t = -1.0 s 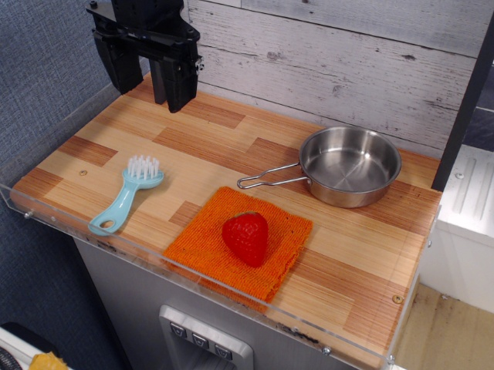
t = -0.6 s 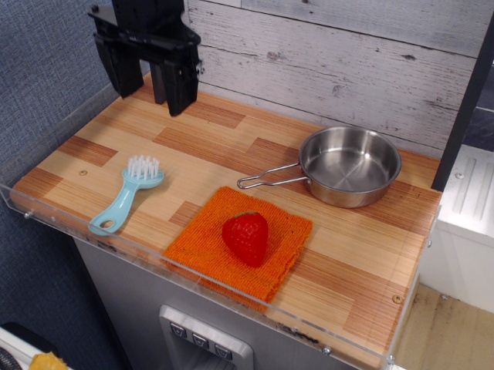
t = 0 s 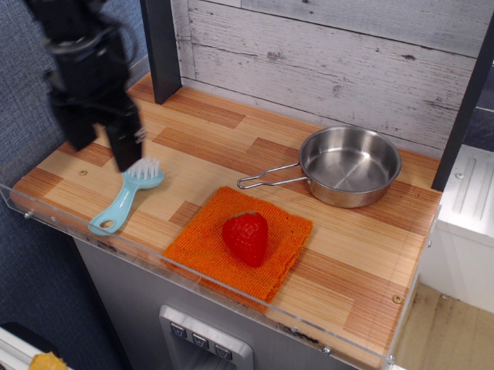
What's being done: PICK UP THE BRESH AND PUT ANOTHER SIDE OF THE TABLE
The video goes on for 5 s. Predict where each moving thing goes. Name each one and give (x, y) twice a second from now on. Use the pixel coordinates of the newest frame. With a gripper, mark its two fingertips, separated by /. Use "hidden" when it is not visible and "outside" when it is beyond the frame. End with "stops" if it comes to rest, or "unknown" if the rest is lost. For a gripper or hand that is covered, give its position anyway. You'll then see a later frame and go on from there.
light blue brush: (127, 195) (132, 189) (136, 182) (140, 176) (142, 174) (144, 172) (144, 171) (145, 170) (150, 164) (171, 127) (267, 92)
black robot gripper: (83, 146)/(128, 167) (96, 161)/(140, 182) (110, 176)/(153, 196) (123, 191)/(165, 211) (122, 183)/(163, 201) (117, 168)/(158, 186) (118, 161)/(156, 178) (126, 164)/(160, 179) (134, 170)/(155, 178) (154, 133)/(179, 140) (250, 101)/(279, 109)

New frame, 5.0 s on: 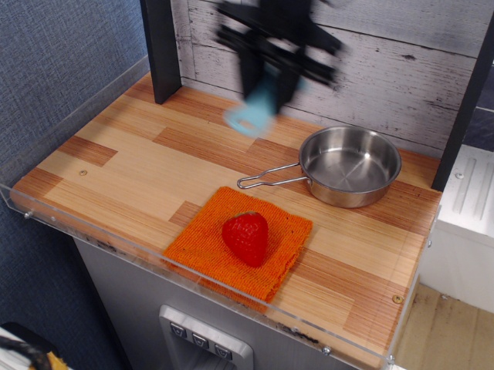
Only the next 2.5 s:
light blue brush: (267, 92) (336, 193) (347, 254) (373, 284) stops
black robot gripper: (250, 101)/(279, 109) (313, 204)/(348, 219) (326, 261)/(357, 276) (348, 280)/(383, 297) (329, 232)/(382, 255) (311, 185)/(381, 212)

